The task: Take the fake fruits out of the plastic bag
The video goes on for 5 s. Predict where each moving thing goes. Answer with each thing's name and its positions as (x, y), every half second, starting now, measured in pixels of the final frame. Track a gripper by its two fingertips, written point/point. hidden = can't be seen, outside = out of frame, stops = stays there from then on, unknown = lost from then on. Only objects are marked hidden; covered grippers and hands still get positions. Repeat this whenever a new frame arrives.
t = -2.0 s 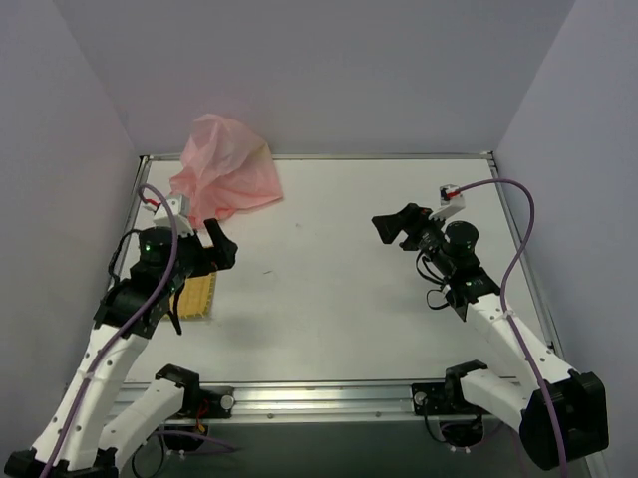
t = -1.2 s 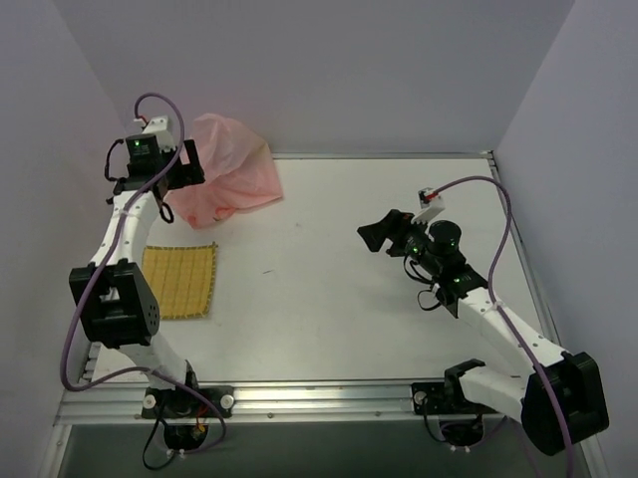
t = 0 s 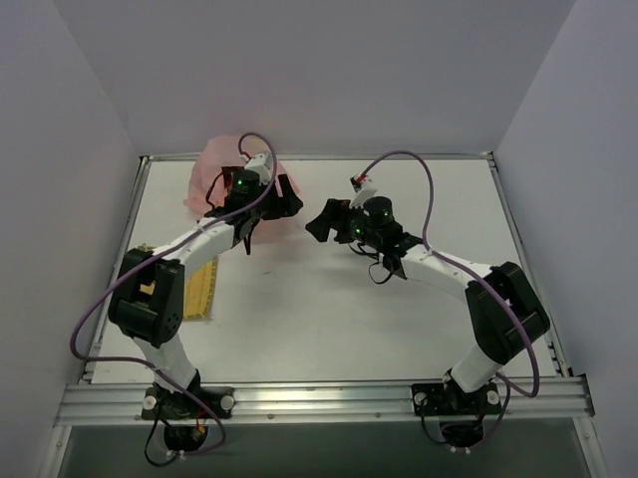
pink plastic bag: (239, 182) (237, 184) (235, 184) (245, 185) (265, 197) (265, 209) (267, 212) (268, 211) (266, 209) (280, 228) (287, 232)
bunch of dark red grapes: (231, 175) (239, 166) (240, 166) (244, 178) (247, 190) hidden (248, 205) (251, 201) (253, 200) (267, 230) (265, 237)
orange and green mango: hidden (228, 155) (229, 156) hidden hidden hidden hidden (246, 189) (246, 190) (269, 220) (274, 226)
yellow-green pear: hidden (244, 151) (244, 152) hidden hidden hidden hidden hidden hidden (300, 224) hidden
robot's left gripper: (283, 204)/(302, 202) (171, 167)/(202, 153) (211, 192)/(235, 183) (231, 175)/(231, 175) (216, 178)/(216, 178) (212, 194)/(212, 194) (215, 182)/(215, 182) (220, 177)/(220, 177) (216, 183)/(216, 183) (221, 192)/(221, 192) (236, 208)/(236, 208)
robot's right gripper: (306, 227)/(327, 225) (271, 218)/(298, 214) (246, 193)/(275, 187) (294, 197)/(294, 197) (306, 221)/(306, 221) (306, 248)/(306, 248) (312, 234)/(341, 224) (276, 210)/(306, 193) (291, 214)/(291, 214) (309, 229)/(309, 229) (326, 228)/(340, 223)

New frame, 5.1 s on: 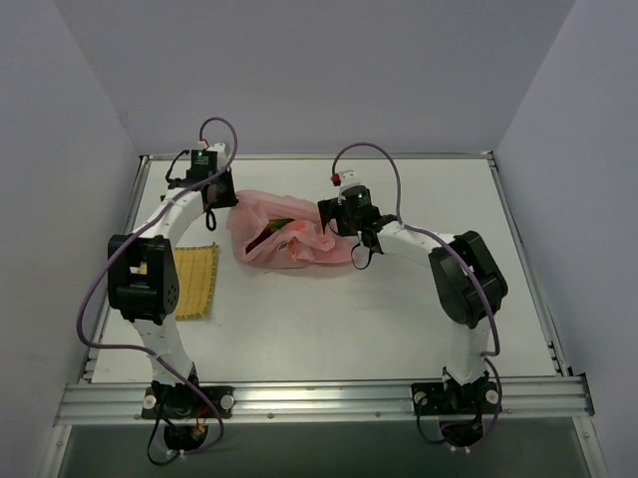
bunch of dark red grapes: (263, 238) (272, 238) (267, 245) (282, 239) (269, 243) (271, 243) (286, 240) (282, 243) (277, 244) (280, 243) (282, 242)
robot's left gripper: (236, 201)/(236, 201) (237, 199)/(237, 199) (237, 200)/(237, 200) (237, 200)/(237, 200) (239, 204)/(239, 204) (241, 203)/(241, 203) (243, 202)/(243, 202) (249, 205)/(249, 205) (257, 205)/(257, 205) (230, 192)/(247, 188) (271, 218)/(271, 218)
robot's right gripper: (324, 225)/(351, 218) (308, 216)/(341, 203) (267, 242)/(269, 240) (365, 251)/(365, 251) (331, 234)/(357, 226) (273, 248)/(275, 246) (327, 285)/(329, 284) (299, 259)/(327, 247) (277, 219)/(304, 204) (311, 211)/(313, 210) (306, 211)/(306, 211)

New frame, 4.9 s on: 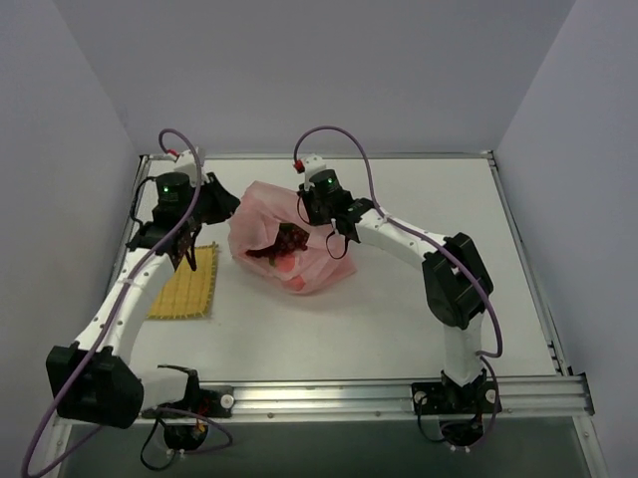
bunch of dark red grapes: (282, 242) (283, 242) (284, 242) (278, 242) (277, 244) (281, 242) (281, 242) (282, 242) (283, 246) (284, 253) (265, 237)
robot's left gripper: (240, 202)/(242, 201) (289, 236)/(289, 236) (264, 231)/(266, 231) (235, 230)/(249, 228) (210, 228)/(236, 221) (267, 243)/(280, 242) (268, 241)/(283, 235) (266, 247)/(289, 237) (276, 240)/(282, 237) (278, 233)/(278, 232) (267, 212)/(267, 212)
robot's right gripper: (307, 209)/(307, 209) (304, 216)/(304, 216) (304, 214)/(304, 214) (306, 220)/(306, 220) stops

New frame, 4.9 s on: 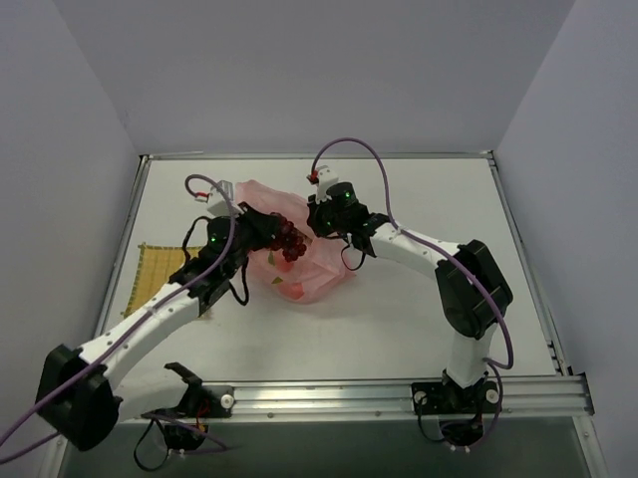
bunch of dark red grapes: (284, 237) (195, 239) (163, 261) (168, 281) (173, 277) (171, 270) stops
robot's left gripper: (277, 217)/(277, 217) (177, 207)/(178, 207) (143, 247)/(144, 247) (156, 263)/(157, 263) (147, 273)/(167, 246) (180, 252)/(188, 244) (272, 236)/(280, 236) (266, 215)/(287, 222) (271, 221)/(294, 234) (271, 220)/(296, 235) (265, 233)/(289, 247)

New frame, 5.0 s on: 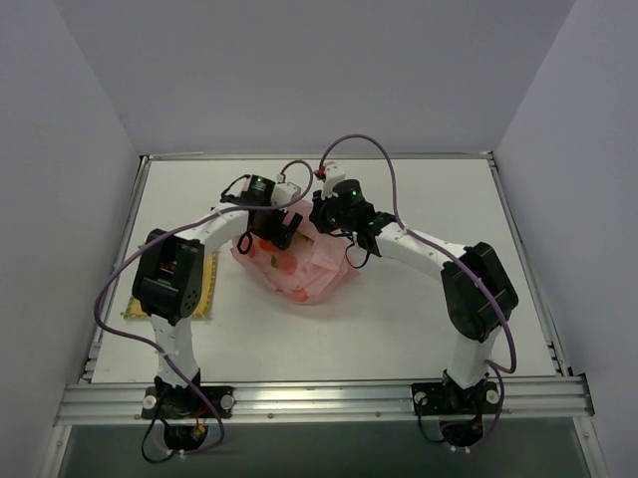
orange and green mango: (274, 237) (278, 238) (277, 239) (277, 239) (274, 235) (270, 231) (250, 231) (217, 277) (178, 303) (156, 303) (157, 302)
robot's left gripper: (265, 231)/(290, 245) (266, 232)/(281, 239) (265, 233)/(288, 242) (271, 230)/(297, 240) (269, 233)/(289, 239) (256, 233)/(278, 236) (265, 249)/(284, 252) (196, 274)/(219, 266) (173, 311)/(193, 295) (142, 319)/(151, 295) (145, 311)/(154, 289)

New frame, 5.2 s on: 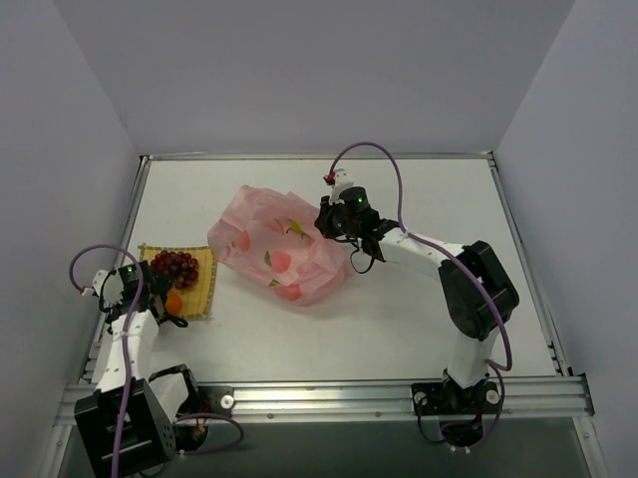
pink plastic bag: (281, 246) (281, 246) (283, 245) (288, 242) (295, 239) (298, 259) (301, 262) (306, 258) (304, 237) (297, 228) (290, 225)
yellow-green pear: (296, 228) (296, 228) (298, 228) (303, 226) (312, 225) (306, 239) (305, 239) hidden hidden hidden hidden
robot's left gripper: (148, 319)/(161, 287) (147, 306)/(160, 274) (216, 273)/(228, 264) (286, 247)/(304, 249) (287, 235)/(305, 238) (301, 286)/(319, 290) (285, 253)/(306, 252) (293, 238)/(322, 243) (290, 223)/(316, 229) (281, 211)/(308, 216) (292, 212)/(317, 220)
robot's right gripper: (315, 223)/(315, 223) (315, 223)/(315, 223) (318, 222)/(318, 222) (324, 223)/(324, 223) (334, 217)/(334, 217) (312, 235)/(312, 235) (321, 214)/(321, 214) (325, 214)/(325, 214) (326, 197)/(331, 196) (316, 214)/(317, 213) (314, 219)/(314, 219)

